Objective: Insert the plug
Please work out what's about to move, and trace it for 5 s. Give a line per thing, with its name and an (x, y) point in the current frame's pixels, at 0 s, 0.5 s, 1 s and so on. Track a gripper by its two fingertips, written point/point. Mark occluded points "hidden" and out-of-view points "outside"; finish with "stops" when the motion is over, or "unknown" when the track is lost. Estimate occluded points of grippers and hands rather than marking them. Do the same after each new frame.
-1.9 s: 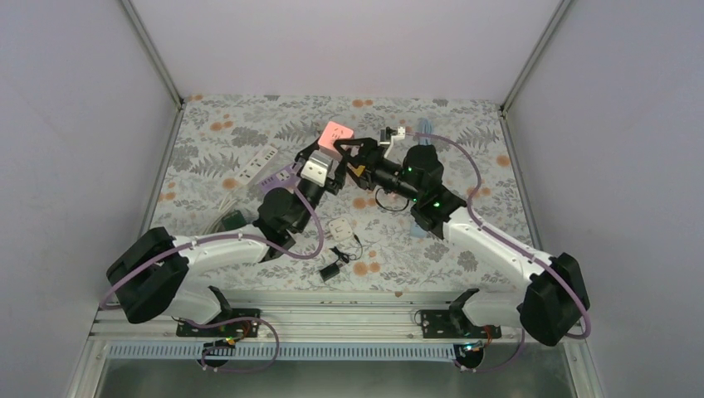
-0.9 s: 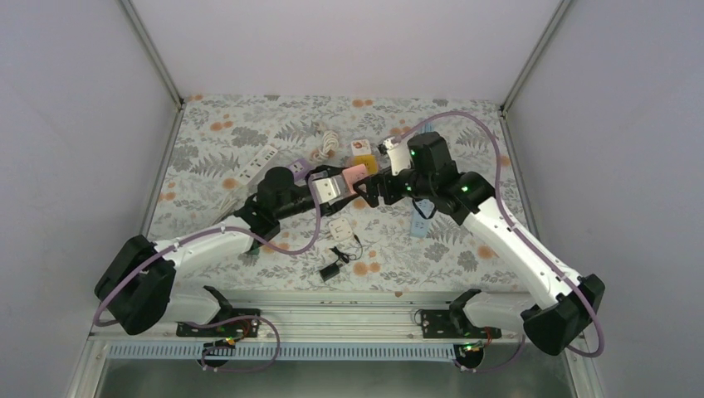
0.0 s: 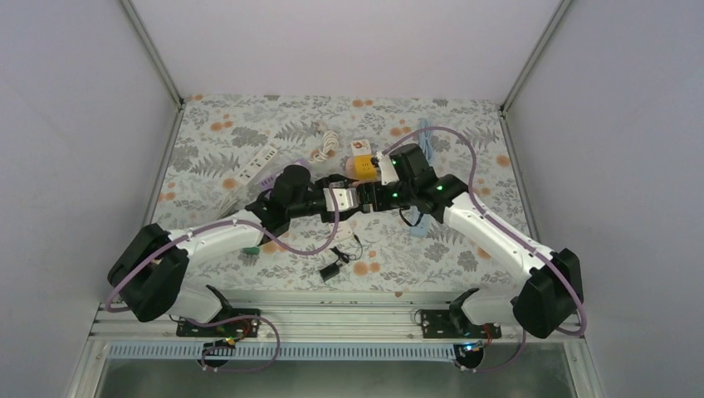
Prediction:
pink cube plug adapter: (360, 196) (360, 195) (395, 183) (434, 181) (429, 194) stops
robot's left gripper: (359, 183)/(363, 207) (356, 173)/(366, 210) (278, 123)/(314, 135) (228, 152)/(267, 151) (234, 153)/(273, 155) (238, 156)/(276, 158) stops
robot's right gripper: (351, 199)/(374, 195) (352, 195)/(370, 194) (395, 180)/(415, 182) (424, 177)/(446, 180) (418, 187)/(439, 192) (419, 191)/(439, 197) stops

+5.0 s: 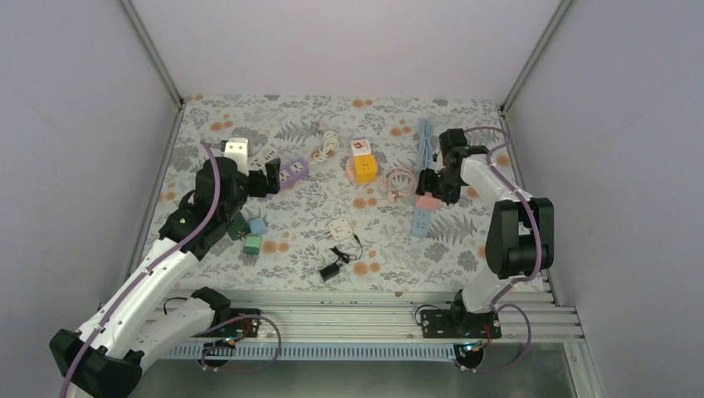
pink cube plug adapter: (429, 199) (428, 199) (428, 199) (427, 200) (425, 201) (424, 202) (430, 196) (436, 188) (438, 185) hidden hidden
light blue power strip: (424, 202) (424, 202) (424, 202) (424, 202) (424, 202) (424, 202) (429, 196) (433, 190) stops
robot's left gripper: (240, 158)/(278, 160) (240, 158)/(278, 161) (240, 158)/(278, 161) (240, 158)/(278, 161) (241, 159)/(279, 161) (241, 159)/(279, 161) (242, 159)/(279, 162) (243, 160)/(281, 163) (235, 172)/(271, 166) (206, 226)/(236, 206) (220, 225)/(241, 212)
robot's right gripper: (418, 193)/(438, 199) (416, 193)/(437, 199) (417, 192)/(437, 199) (416, 194)/(436, 198) (416, 197)/(436, 202) (415, 199)/(436, 203) (421, 191)/(441, 197) (428, 179)/(451, 187) (424, 139)/(454, 150) (367, 174)/(394, 173) (364, 174)/(390, 174)

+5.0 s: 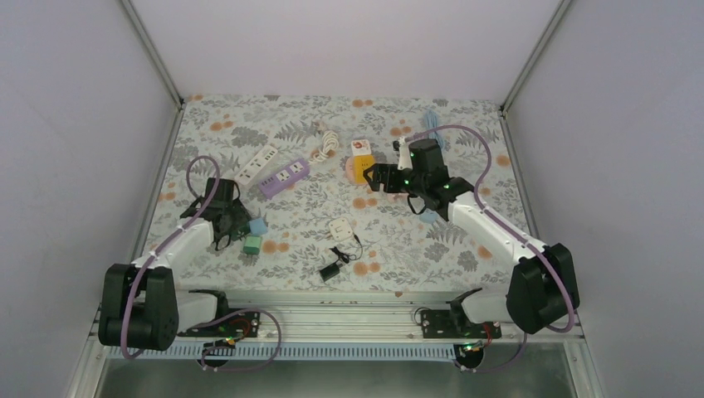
dark green cube plug adapter: (236, 225) (240, 226) hidden (317, 170) (329, 176) (338, 180) (344, 181) (364, 168) (414, 178) (431, 197) (432, 198)
robot's left gripper: (221, 226)/(241, 213) (226, 227)/(245, 216) (245, 187)/(265, 182) (305, 157)/(319, 170) (331, 163)/(338, 187) (334, 169)/(340, 193) (337, 168)/(342, 198) (299, 136)/(326, 172) (221, 142)/(263, 144) (234, 146)/(272, 161) (236, 148)/(274, 165)
robot's right gripper: (364, 173)/(390, 174) (363, 173)/(389, 174) (361, 167)/(388, 167) (354, 164)/(380, 162) (338, 176)/(357, 169) (325, 186)/(345, 182) (323, 186)/(338, 183) (352, 165)/(371, 165) (405, 173)/(428, 178) (424, 196)/(446, 203) (420, 196)/(440, 204)

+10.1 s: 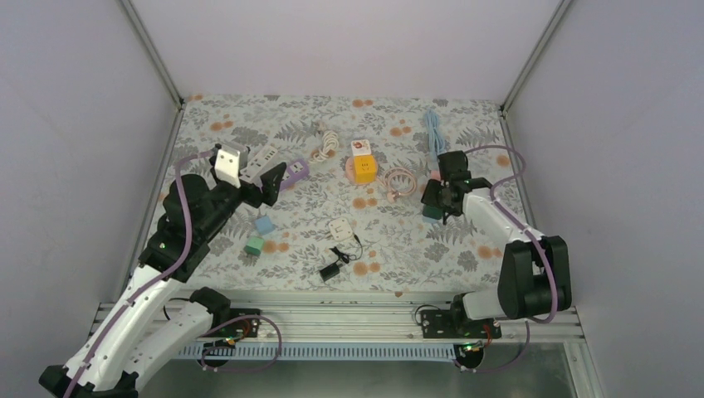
small light blue plug: (263, 224) (263, 224) (263, 224) hidden hidden (315, 185) (335, 174) (343, 182) (343, 178) (347, 152) (330, 160)
robot's left gripper: (248, 149)/(284, 164) (236, 157)/(274, 157) (237, 217)/(269, 207) (248, 229)/(269, 222) (254, 223)/(268, 220) (309, 177)/(323, 182) (335, 169)/(345, 181) (341, 174)/(350, 188) (330, 164)/(354, 192) (313, 157)/(332, 177) (310, 167)/(311, 176)
robot's right gripper: (427, 198)/(446, 205) (422, 159)/(454, 169) (379, 174)/(407, 177) (366, 177)/(391, 179) (363, 178)/(387, 180) (354, 169)/(376, 167) (345, 176)/(359, 173) (343, 180)/(351, 180) (343, 175)/(348, 175) (351, 153)/(354, 152) (332, 165)/(333, 162)

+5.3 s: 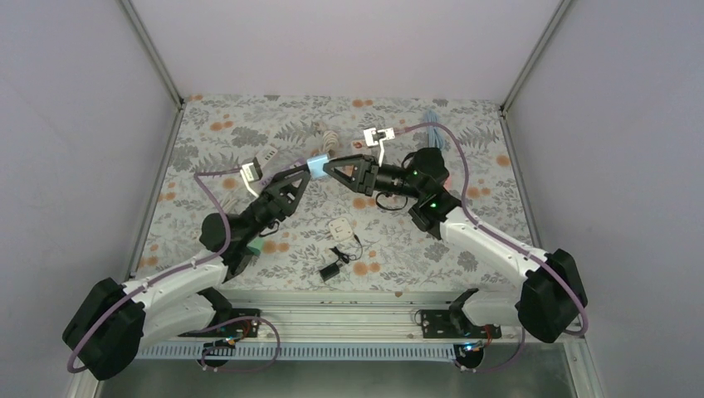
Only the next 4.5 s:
small light blue plug: (318, 166) (315, 165) (315, 164) (315, 161) (299, 133) (272, 143) (257, 154) (253, 159) stops
robot's left gripper: (310, 166)/(308, 174) (312, 163)/(311, 170) (309, 163)/(309, 169) (314, 165)/(314, 168) (296, 112)/(305, 116) (259, 149)/(268, 152) (250, 146)/(258, 150) (246, 153)/(253, 157) stops
robot's right gripper: (325, 166)/(325, 164) (321, 165)/(321, 163) (321, 164)/(322, 161) (320, 165)/(320, 163) (353, 151)/(364, 146) (373, 157)/(387, 155) (366, 161)/(381, 160) stops

